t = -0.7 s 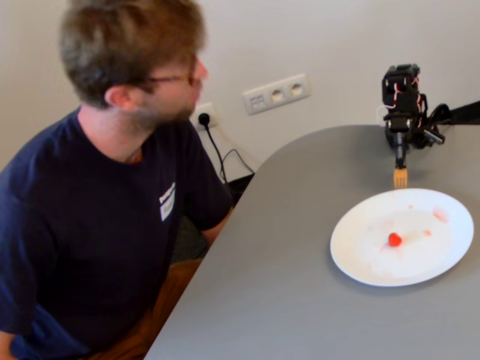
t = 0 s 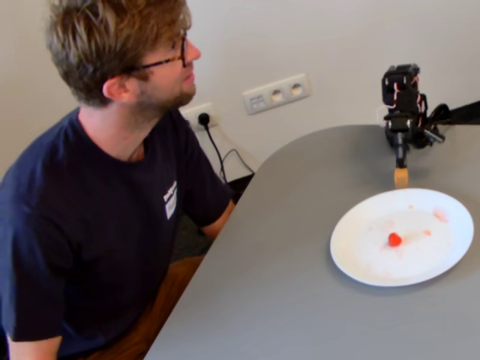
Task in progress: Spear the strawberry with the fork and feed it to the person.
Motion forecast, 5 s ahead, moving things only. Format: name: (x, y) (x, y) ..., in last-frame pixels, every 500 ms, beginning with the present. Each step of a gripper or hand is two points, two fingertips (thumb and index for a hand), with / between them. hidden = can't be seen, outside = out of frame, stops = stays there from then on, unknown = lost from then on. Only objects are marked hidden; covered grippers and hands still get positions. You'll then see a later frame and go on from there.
red strawberry: (395, 239) (395, 239) (395, 239) (394, 239) (394, 239) (391, 237) (389, 234) (389, 234) (389, 234) (390, 233) (392, 228)
small wooden fork: (401, 175) (392, 166) (383, 158) (390, 188) (397, 218) (397, 219) (394, 211) (388, 202) (384, 214) (385, 218) (387, 216)
black robot gripper: (401, 166)/(402, 168) (392, 156)/(393, 158) (383, 146)/(384, 148) (390, 177)/(391, 179) (397, 208)/(398, 210) (396, 209)/(398, 210) (393, 199)/(394, 201) (388, 190)/(389, 192) (383, 203)/(385, 205) (384, 207)/(386, 209) (386, 207)/(388, 209)

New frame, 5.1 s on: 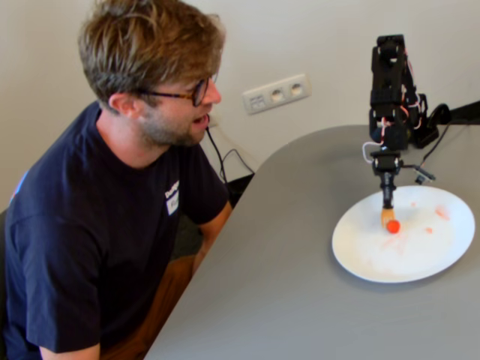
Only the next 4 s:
red strawberry: (393, 227) (344, 187) (294, 147) (249, 111) (228, 92) (223, 82) hidden hidden hidden
small wooden fork: (388, 216) (343, 176) (298, 135) (257, 99) (238, 83) (225, 83) (210, 94) (204, 89) (211, 92)
black teleoperation handle: hidden hidden hidden hidden (474, 68) (464, 61) (452, 60) (454, 63) (470, 59)
black robot gripper: (387, 206)/(389, 209) (344, 167)/(346, 171) (300, 128)/(303, 133) (260, 94)/(263, 100) (242, 79)/(243, 86) (229, 80)/(229, 87) (212, 90)/(212, 97) (210, 86)/(209, 93) (221, 88)/(221, 94)
human hand: outside outside outside (478, 92)/(476, 74) (478, 73)/(470, 60) (463, 67)/(453, 61) (444, 70)/(434, 64) (448, 73)/(437, 67) (469, 67)/(458, 61)

